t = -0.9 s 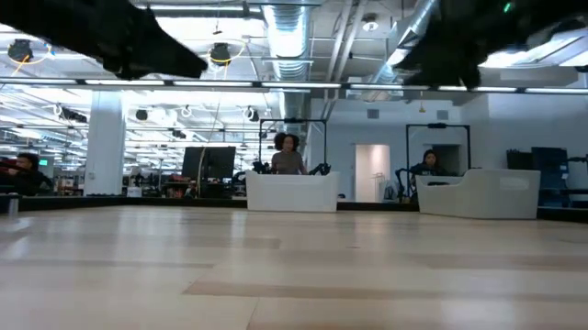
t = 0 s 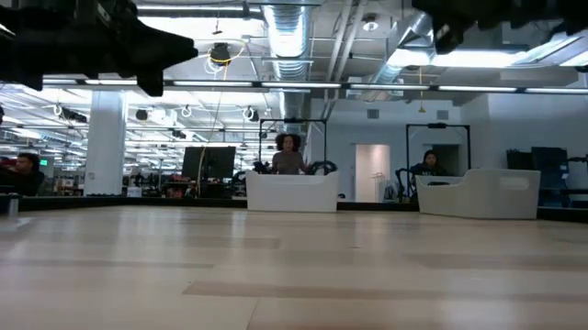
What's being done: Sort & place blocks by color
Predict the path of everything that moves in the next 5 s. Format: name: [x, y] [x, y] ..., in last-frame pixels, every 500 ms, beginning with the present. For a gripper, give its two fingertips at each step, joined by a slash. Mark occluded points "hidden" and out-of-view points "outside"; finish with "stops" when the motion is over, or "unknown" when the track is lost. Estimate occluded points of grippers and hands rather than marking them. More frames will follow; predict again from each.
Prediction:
robot's left gripper: [198, 52]/[194, 45] [174, 57]/[173, 56] [161, 66]/[161, 66] [155, 76]/[155, 76] [157, 93]/[157, 93] [155, 80]/[155, 80] [154, 77]/[154, 77] [156, 81]/[156, 81] stops
robot's right gripper: outside [433, 31]/[433, 32] [460, 37]/[460, 37] [453, 67]/[453, 67] [480, 66]/[480, 67] [479, 55]/[478, 55] [482, 53]/[481, 54] [490, 45]/[485, 49] [490, 58]/[484, 63] stops

